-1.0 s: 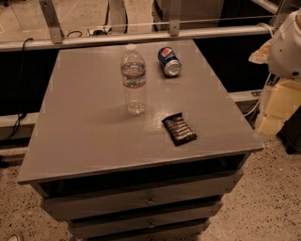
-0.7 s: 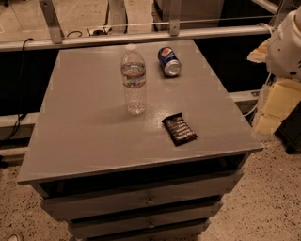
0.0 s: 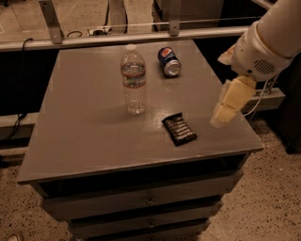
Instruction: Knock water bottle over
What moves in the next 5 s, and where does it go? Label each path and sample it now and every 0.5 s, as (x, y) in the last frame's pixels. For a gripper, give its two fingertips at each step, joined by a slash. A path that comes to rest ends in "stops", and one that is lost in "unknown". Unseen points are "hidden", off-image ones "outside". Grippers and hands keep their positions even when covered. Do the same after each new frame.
clear plastic water bottle: (134, 81) (134, 81) (134, 81) (134, 81) (131, 81) (117, 84) (101, 86) (93, 86) (91, 88) (91, 91) (92, 101)
robot gripper with yellow fingers: (215, 124)/(219, 59) (182, 116)/(192, 59) (153, 111)/(166, 59) (135, 113)/(147, 64) (119, 111)/(133, 70) (109, 103)/(118, 84) (99, 104)/(105, 85) (96, 104)/(101, 87) (97, 105)/(101, 89) (99, 110)/(101, 89) (101, 122)/(100, 88)

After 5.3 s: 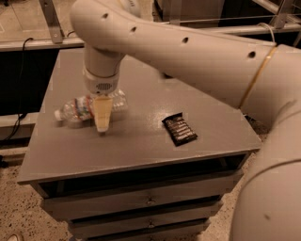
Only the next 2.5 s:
clear plastic water bottle: (93, 107) (100, 107) (101, 104) (98, 99) (95, 93) (93, 89)
robot gripper with yellow fingers: (102, 130)/(99, 88) (109, 137)/(96, 84) (116, 132)/(100, 81) (128, 121)/(113, 71) (140, 109)/(126, 62) (148, 102)/(134, 56)

